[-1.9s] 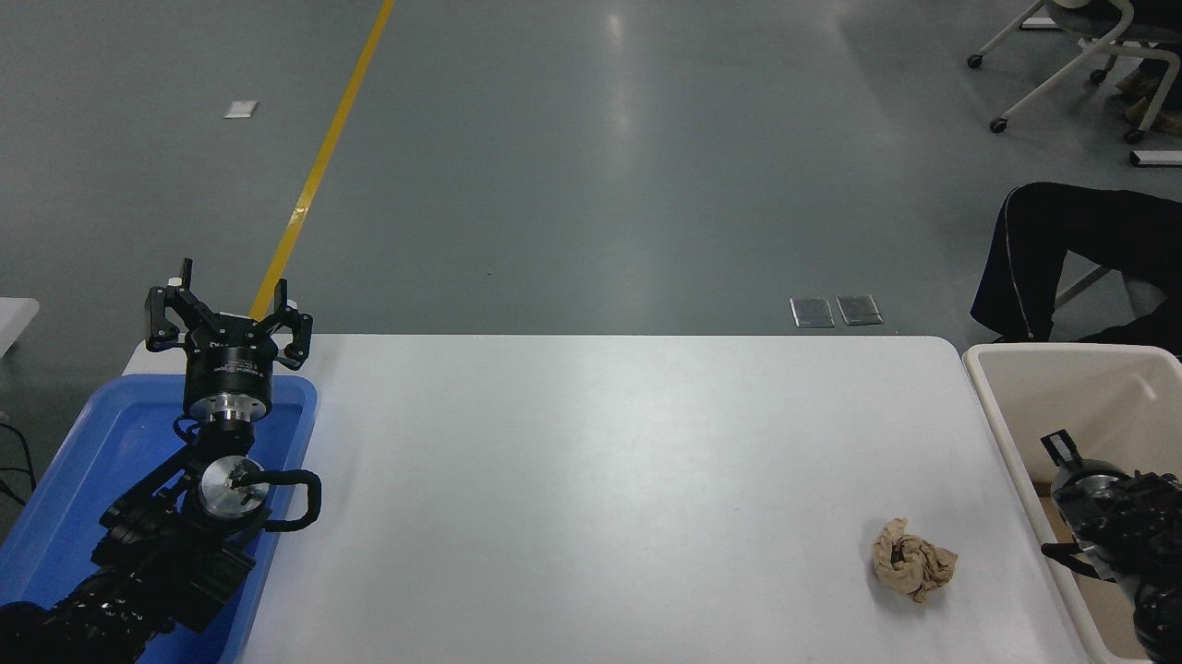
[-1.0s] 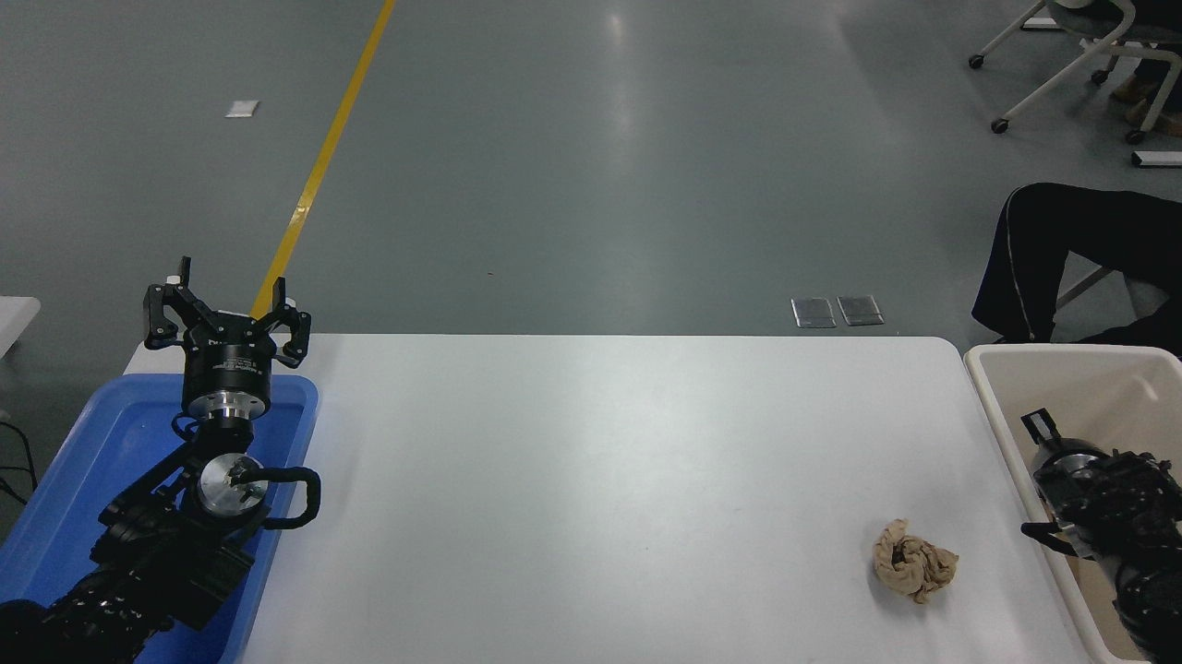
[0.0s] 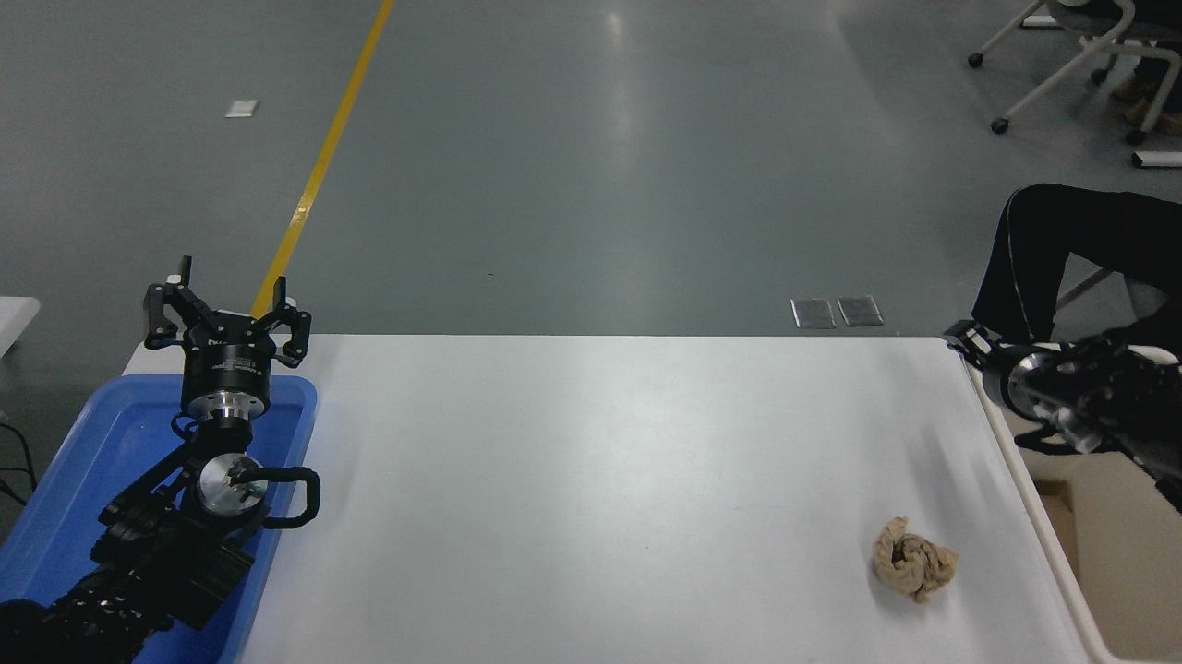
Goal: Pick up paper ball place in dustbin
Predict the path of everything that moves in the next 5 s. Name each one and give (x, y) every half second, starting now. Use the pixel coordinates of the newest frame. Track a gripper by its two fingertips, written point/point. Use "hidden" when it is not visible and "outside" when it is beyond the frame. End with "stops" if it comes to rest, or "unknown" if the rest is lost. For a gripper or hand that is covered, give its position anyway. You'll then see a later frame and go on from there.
crumpled brown paper ball: (912, 563) (912, 563) (912, 563) (912, 563) (912, 563) (912, 563) (912, 563) (912, 563) (920, 566) (943, 548) (953, 486)
robot's right gripper: (958, 344)/(1000, 391) (917, 315)/(992, 346) (827, 297)/(917, 308) (830, 287)/(927, 301) (836, 318)/(936, 335) (860, 400)/(952, 426) (868, 522)/(953, 549) (872, 550)/(950, 574) (914, 569)/(914, 569) (941, 547)/(941, 547) (930, 500)/(930, 500)

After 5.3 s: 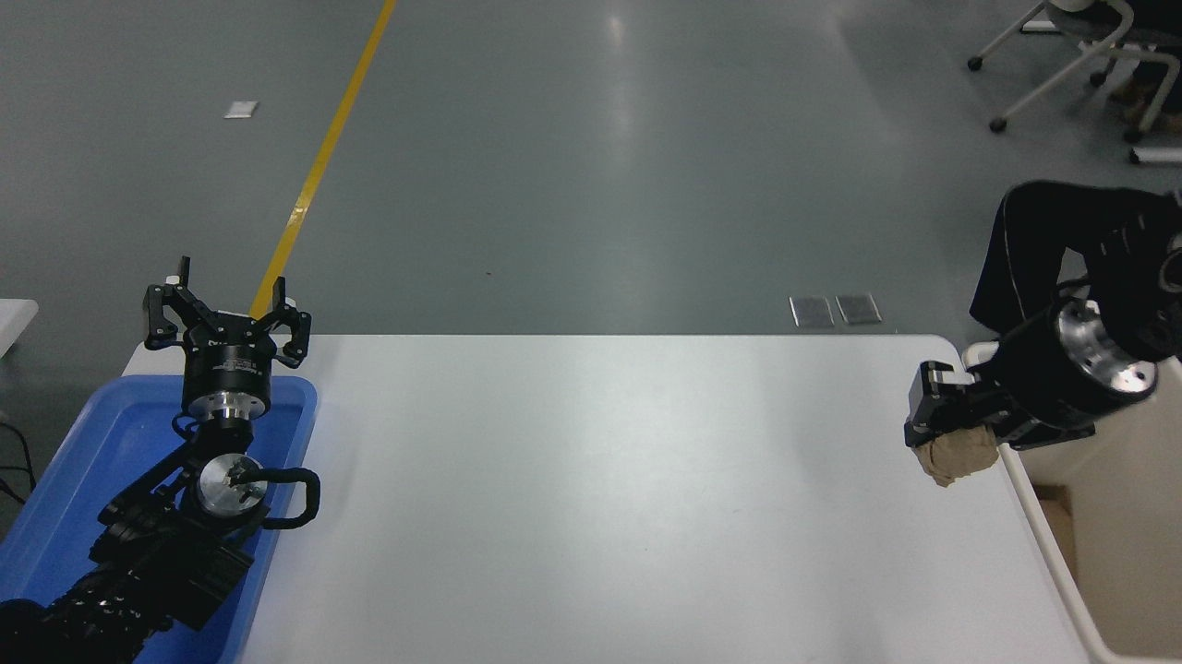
crumpled brown paper ball: (957, 443) (984, 328) (1040, 333) (1081, 357) (1101, 393) (1122, 439) hidden hidden hidden hidden hidden
robot's right gripper: (930, 439)/(930, 439) (946, 329)/(946, 329) (1013, 330)/(1013, 330) (1060, 357)/(1060, 357) (1107, 390)/(1107, 390) (1124, 452)/(1124, 452) (1112, 436)/(1180, 492) (1117, 435)/outside (1072, 389)/(1139, 438) (954, 343)/(1013, 388) (816, 345)/(887, 376)

